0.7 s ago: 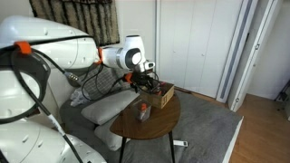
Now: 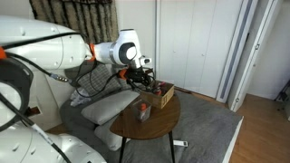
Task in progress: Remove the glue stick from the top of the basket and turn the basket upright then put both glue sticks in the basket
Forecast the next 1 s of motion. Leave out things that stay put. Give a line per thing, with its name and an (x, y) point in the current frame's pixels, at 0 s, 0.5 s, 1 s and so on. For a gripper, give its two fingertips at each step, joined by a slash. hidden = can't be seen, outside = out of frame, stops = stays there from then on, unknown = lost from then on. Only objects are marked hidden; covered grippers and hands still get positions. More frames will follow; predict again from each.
gripper: (148, 91)/(135, 90) (143, 93)/(131, 90) (141, 94)/(129, 91)

